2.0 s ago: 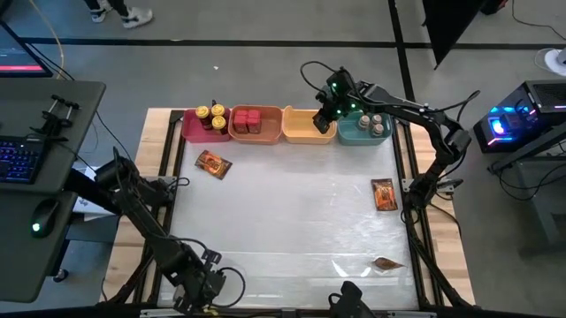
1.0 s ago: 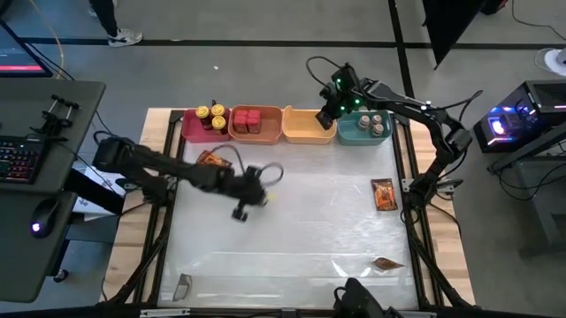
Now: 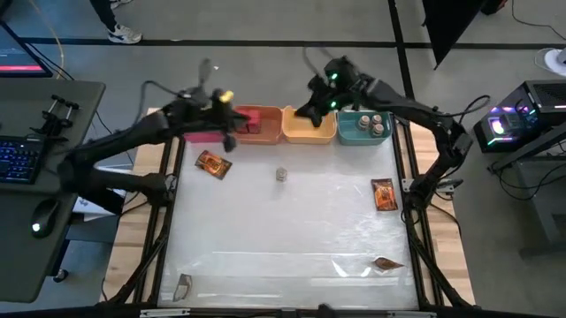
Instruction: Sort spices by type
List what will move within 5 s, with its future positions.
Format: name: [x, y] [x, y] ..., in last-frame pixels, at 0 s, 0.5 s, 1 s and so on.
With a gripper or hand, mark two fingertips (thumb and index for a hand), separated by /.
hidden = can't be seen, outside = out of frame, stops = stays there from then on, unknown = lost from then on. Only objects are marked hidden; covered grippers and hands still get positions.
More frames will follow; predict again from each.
small clear spice shaker: [281, 174] [281, 174] [281, 174] [281, 174] hidden hidden hidden [366, 131] stops
robot's left gripper: [252, 119]/[252, 119] [234, 122]/[234, 122] [234, 123]/[234, 123] [236, 124]/[236, 124] [235, 123]/[235, 123] [238, 124]/[238, 124] [243, 118]/[243, 118] [244, 119]/[244, 119] [244, 119]/[244, 119] [244, 119]/[244, 119] [249, 136]/[249, 136]
robot's right gripper: [294, 115]/[295, 114] [276, 161]/[280, 143] [279, 178]/[281, 162] [280, 182]/[281, 168] [282, 177]/[283, 168] [321, 145]/[324, 137] [359, 126]/[368, 124] [362, 131]/[372, 129] [361, 129]/[371, 127] [362, 116]/[373, 113] [317, 119]/[324, 116]

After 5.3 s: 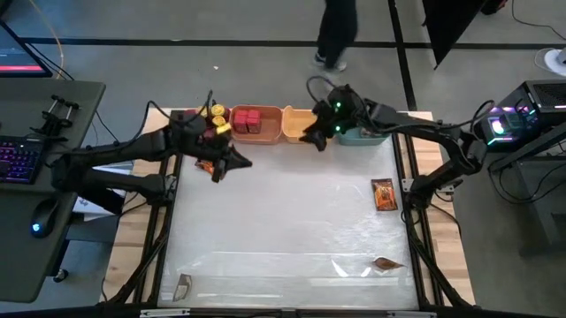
orange spice packet: [387, 264] [387, 264] [387, 264] hidden hidden hidden [362, 273] [362, 272] [362, 273] [364, 276] [360, 273]
robot's left gripper: [252, 164]/[252, 164] [250, 177]/[250, 177] [244, 193]/[244, 193] [248, 189]/[248, 189] [249, 188]/[249, 188] [249, 179]/[249, 179] [244, 178]/[244, 178] [250, 181]/[250, 181] [265, 203]/[265, 203] [263, 215]/[263, 215] [266, 210]/[266, 210]
robot's right gripper: [299, 139]/[303, 132] [319, 217]/[323, 210] [373, 259]/[380, 247] [397, 268]/[404, 256] [392, 267]/[398, 257] [351, 240]/[351, 240] [349, 235]/[350, 235] [371, 282]/[388, 280] [363, 261]/[380, 260] [363, 263]/[380, 262] [364, 260]/[367, 260]

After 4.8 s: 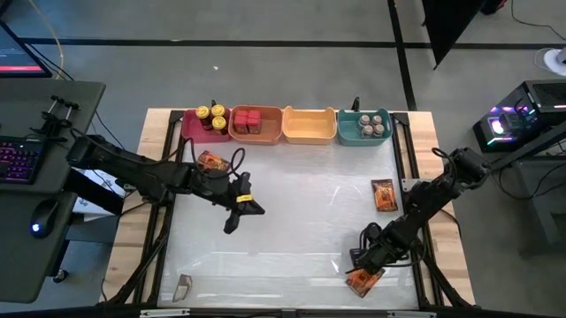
orange spice packet: [366, 277] [350, 266] [320, 215] [313, 161] [305, 119] [297, 124] [299, 123] [301, 125] stops
robot's left gripper: [264, 213]/[264, 213] [268, 208]/[268, 208] [259, 183]/[259, 183] [222, 152]/[222, 152] [232, 142]/[232, 142] [246, 122]/[246, 122] [247, 122]/[247, 122] [248, 123]/[248, 123] [248, 124]/[248, 124] [248, 125]/[248, 125] [248, 116]/[248, 116]
robot's right gripper: [365, 262]/[375, 261] [353, 250]/[353, 250] [318, 204]/[318, 204] [310, 127]/[310, 127] [308, 110]/[308, 110] [296, 117]/[296, 117] [304, 116]/[304, 116] [302, 116]/[310, 117] [315, 110]/[325, 111] [348, 174]/[360, 172] [371, 191]/[384, 190]

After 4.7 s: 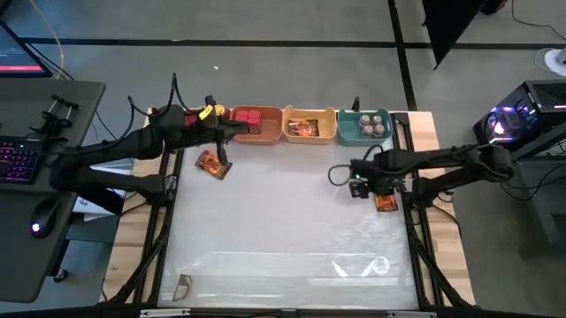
orange spice packet: [384, 194] [384, 194] [382, 196] [357, 168] [325, 137] [306, 124] stops
hand on the right: outside outside outside outside outside [333, 314]/[332, 297] [321, 312]/[323, 291] [321, 312]/[320, 286] outside outside outside
robot's left gripper: [249, 125]/[249, 125] [248, 117]/[248, 117] [248, 117]/[248, 117] [247, 117]/[247, 117] [233, 109]/[233, 109] [234, 115]/[234, 115] [235, 119]/[235, 119] [236, 122]/[236, 122] [241, 126]/[241, 127] [219, 146]/[224, 158] [210, 152]/[213, 166]
robot's right gripper: [363, 197]/[376, 196] [371, 190]/[385, 190] [372, 194]/[380, 194] [363, 184]/[363, 184] [325, 114]/[325, 114] [304, 120]/[304, 120] [299, 124]/[299, 123] [298, 125]/[298, 118] [297, 112]/[300, 102] [302, 101]/[306, 91] [315, 101]/[320, 91]

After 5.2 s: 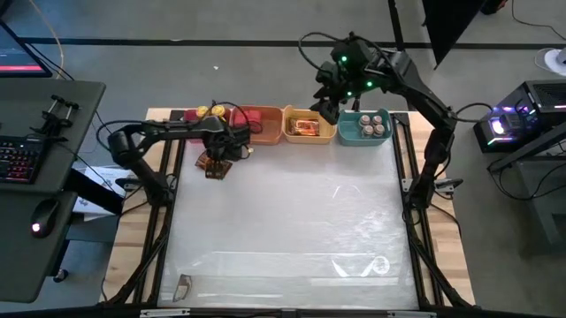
orange spice packet: [213, 164] [212, 164] [213, 163] [220, 167] [249, 158] [290, 139] [302, 133] [311, 128] stops
hand on the left: outside outside outside outside outside outside outside [288, 312]/[287, 288] [281, 316]/[277, 299] outside outside
robot's left gripper: [216, 155]/[214, 169] [224, 155]/[221, 168] [222, 162]/[222, 164] [226, 159]/[226, 159] [257, 158]/[257, 158] [308, 128]/[308, 128] [310, 120]/[310, 120] [309, 112]/[310, 119] [300, 109]/[302, 115] [284, 139]/[284, 140] [266, 155]/[266, 155]
robot's right gripper: [311, 109]/[315, 98] [314, 119]/[318, 107] [314, 120]/[318, 109] [313, 120]/[318, 109] [332, 115]/[338, 103] [342, 103]/[351, 92] [340, 108]/[348, 97] [339, 111]/[347, 100] [340, 108]/[348, 97] [341, 108]/[349, 96] [340, 103]/[349, 93]

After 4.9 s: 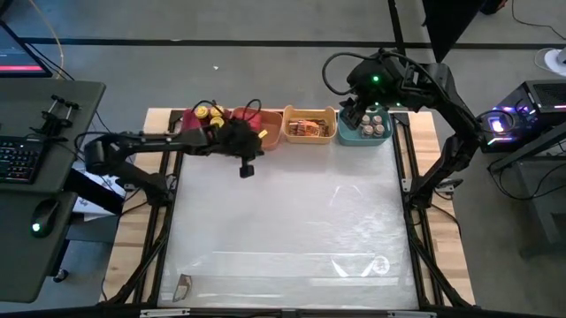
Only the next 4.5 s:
robot's left gripper: [263, 154]/[263, 154] [272, 152]/[272, 152] [275, 147]/[275, 147] [276, 134]/[276, 134] [237, 167]/[238, 168] [209, 239]/[209, 248] [167, 263]/[172, 275] [172, 272]/[180, 282] [177, 285]/[185, 293] [183, 285]/[191, 291]
robot's right gripper: [341, 104]/[350, 93] [339, 103]/[349, 92] [338, 101]/[347, 90] [338, 101]/[347, 90] [334, 95]/[342, 84] [319, 105]/[325, 94] [305, 135]/[313, 125] [306, 143]/[314, 133] [312, 146]/[320, 135] [313, 147]/[320, 135]

